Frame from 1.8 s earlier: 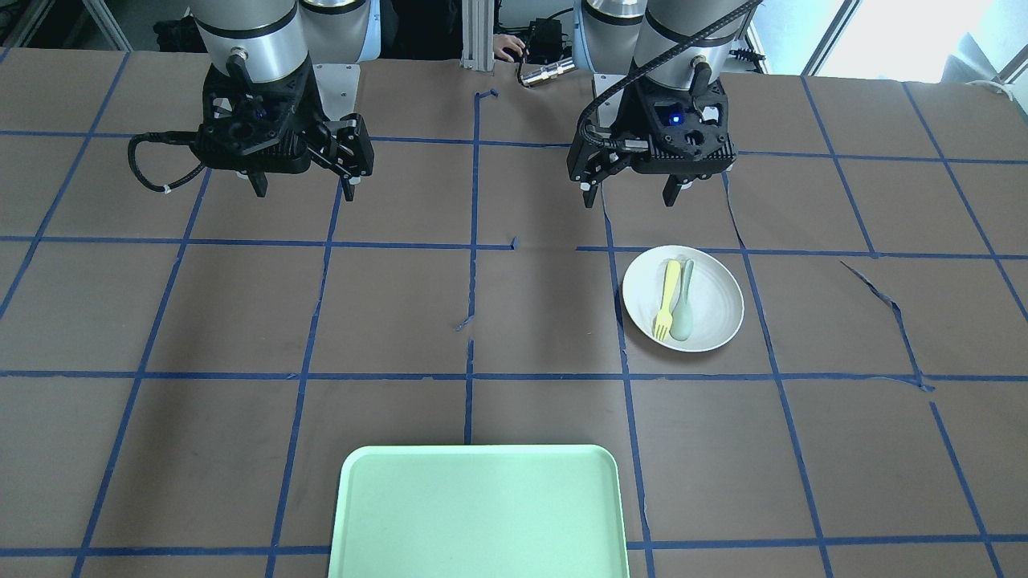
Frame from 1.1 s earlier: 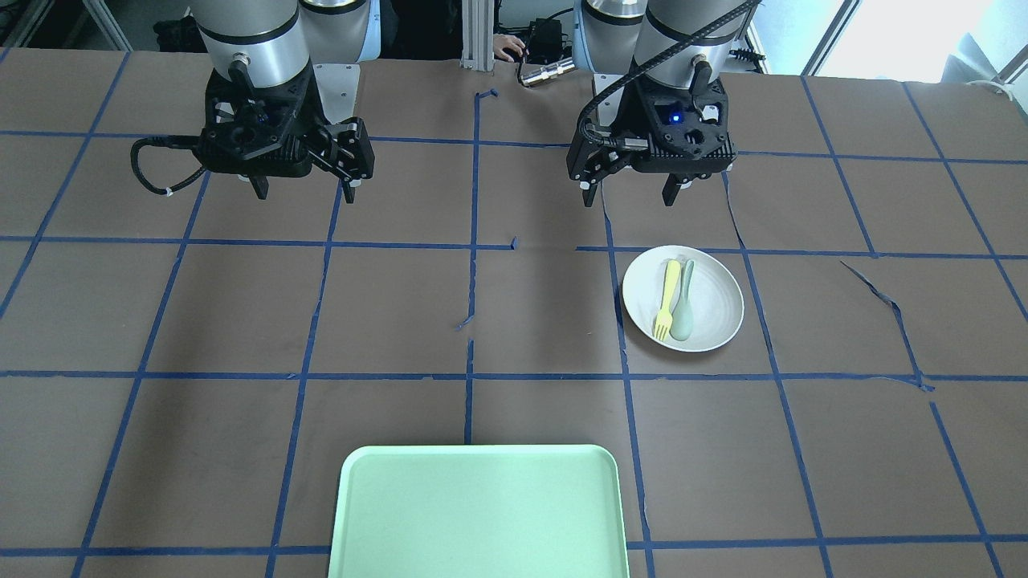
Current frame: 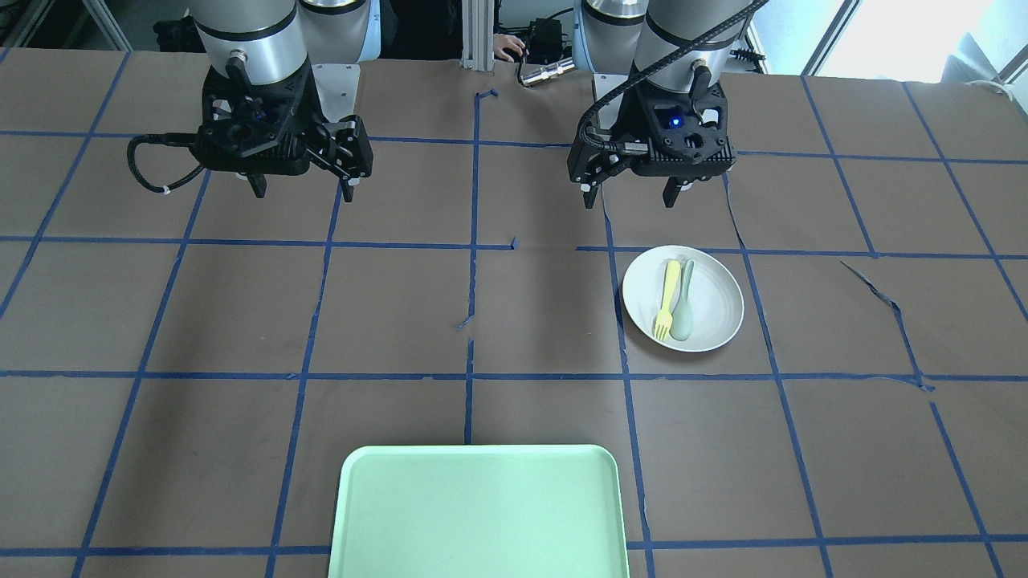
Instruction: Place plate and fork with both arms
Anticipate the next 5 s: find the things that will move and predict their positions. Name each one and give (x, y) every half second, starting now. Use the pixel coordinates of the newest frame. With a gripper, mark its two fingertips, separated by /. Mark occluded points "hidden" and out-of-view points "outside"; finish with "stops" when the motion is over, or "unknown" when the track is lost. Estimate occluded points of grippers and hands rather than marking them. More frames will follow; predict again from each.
white plate: (683, 299) (683, 299) (683, 299) (683, 299) (686, 302) (688, 306) (681, 322) (639, 384) (597, 447) (555, 503) (515, 529)
yellow fork: (667, 299) (667, 299) (667, 299) (667, 299) (670, 303) (673, 307) (667, 324) (623, 387) (580, 450) (537, 506) (500, 531)
pale green spoon: (684, 302) (684, 302) (684, 302) (684, 302) (688, 305) (691, 308) (685, 323) (643, 384) (601, 445) (560, 500) (519, 526)
robot's left gripper: (662, 203)/(589, 204) (662, 206)/(590, 207) (735, 242)/(669, 243) (792, 283)/(739, 283) (761, 300)/(720, 299) (743, 307)/(723, 306) (747, 313)/(744, 313) (743, 340)/(741, 340) (688, 416)/(686, 416) (617, 497)/(615, 497) (567, 533)/(564, 534)

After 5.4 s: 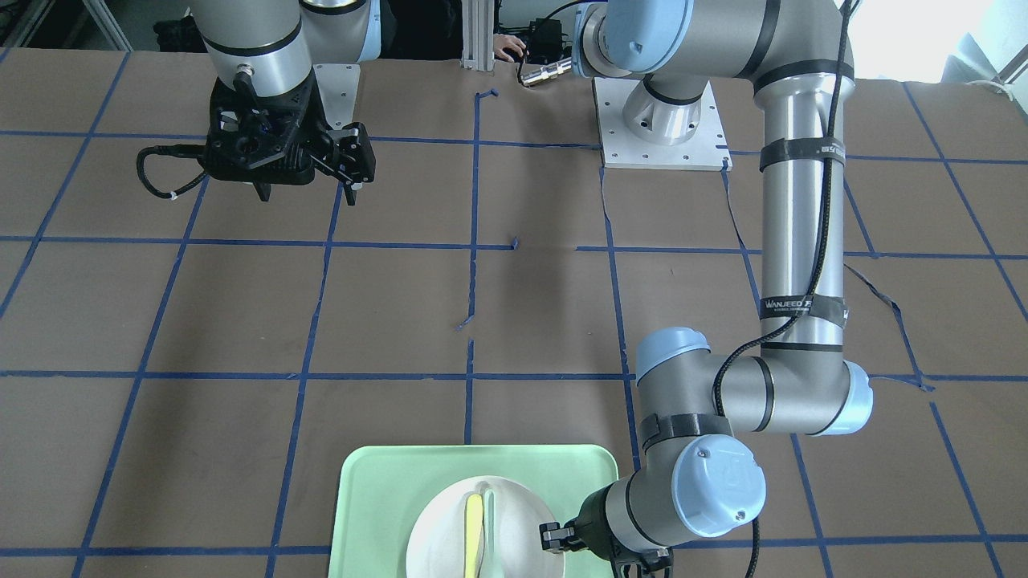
robot's left gripper: (555, 545)/(552, 545) (555, 542)/(541, 543) (624, 473)/(566, 476) (667, 332)/(599, 335) (681, 241)/(611, 242) (682, 226)/(612, 228) stops
robot's right gripper: (350, 201)/(271, 197) (350, 201)/(272, 198) (350, 201)/(272, 198) (350, 201)/(271, 198) (352, 210)/(274, 206) (386, 299)/(308, 300) (430, 435)/(354, 434) (474, 507)/(404, 503) (476, 523)/(423, 520) (481, 526)/(435, 524) (483, 526)/(437, 524)

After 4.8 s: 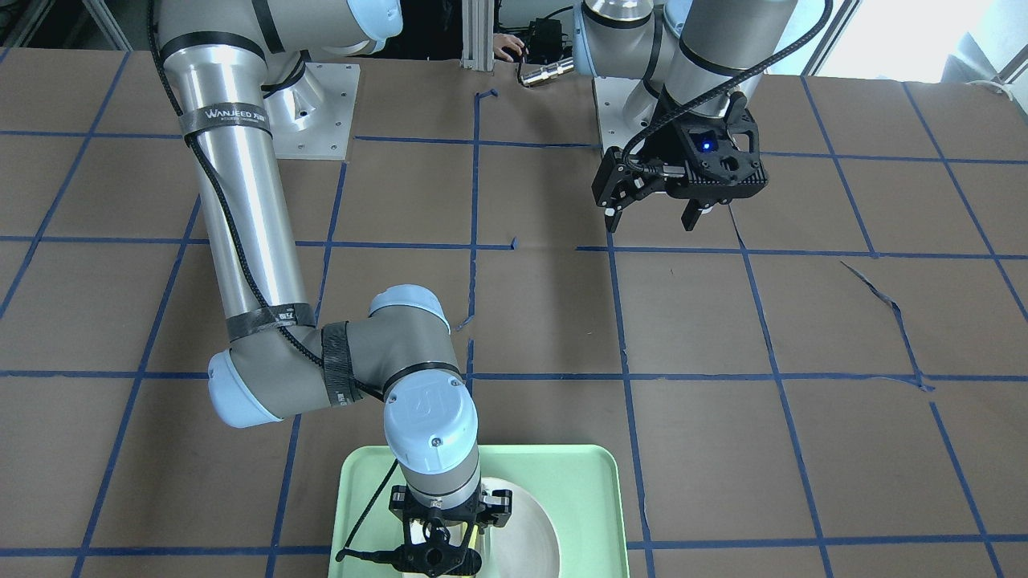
yellow fork: (469, 549) (469, 549) (469, 549) (469, 549) (469, 549) (469, 549) (468, 549) (463, 550) (457, 551) (430, 550) (395, 548)
robot's right gripper: (483, 526)/(437, 524) (483, 526)/(437, 524) (483, 527)/(438, 525) (483, 527)/(438, 525) (484, 528)/(438, 526) (483, 530)/(438, 529) (482, 530)/(437, 529) (480, 528)/(438, 528) (469, 529)/(449, 529) (454, 523)/(436, 524) (380, 527)/(361, 528)

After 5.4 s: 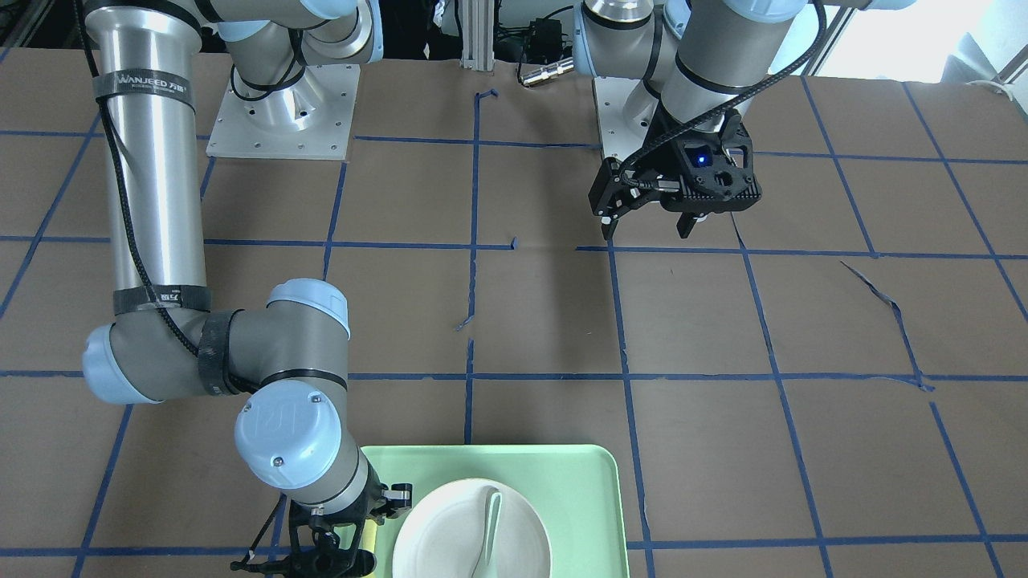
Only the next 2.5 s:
robot's left gripper: (676, 234)/(607, 236) (676, 234)/(607, 236) (677, 233)/(608, 234) (679, 230)/(609, 232) (680, 227)/(610, 229) (694, 224)/(623, 228)
robot's right gripper: (381, 518)/(362, 519) (397, 501)/(349, 505) (347, 402)/(269, 406) (296, 235)/(212, 233) (301, 195)/(219, 193) (301, 196)/(220, 194)

